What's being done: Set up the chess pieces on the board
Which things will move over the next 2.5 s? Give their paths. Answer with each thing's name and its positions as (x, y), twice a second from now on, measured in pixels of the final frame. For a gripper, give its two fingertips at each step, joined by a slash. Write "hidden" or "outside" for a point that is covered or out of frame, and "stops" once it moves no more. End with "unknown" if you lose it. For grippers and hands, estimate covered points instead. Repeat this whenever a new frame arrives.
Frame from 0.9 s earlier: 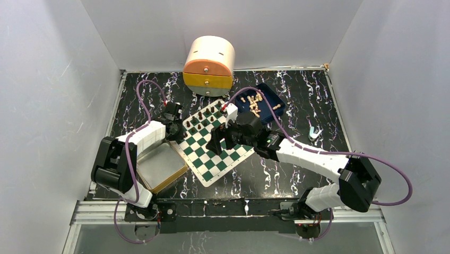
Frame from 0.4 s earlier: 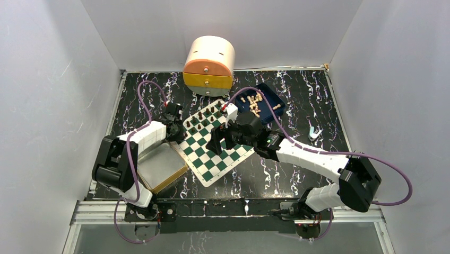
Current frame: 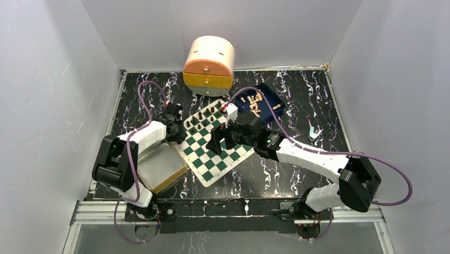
robot's left gripper: (176, 140)/(181, 139) (175, 123)/(182, 122) (175, 116)/(193, 114) (179, 127)/(194, 125) (182, 130)/(196, 128) unknown
robot's right gripper: (206, 146)/(220, 135) (210, 146)/(225, 137) (227, 134)/(246, 131) (243, 125)/(264, 124) (246, 125)/(266, 124) unknown

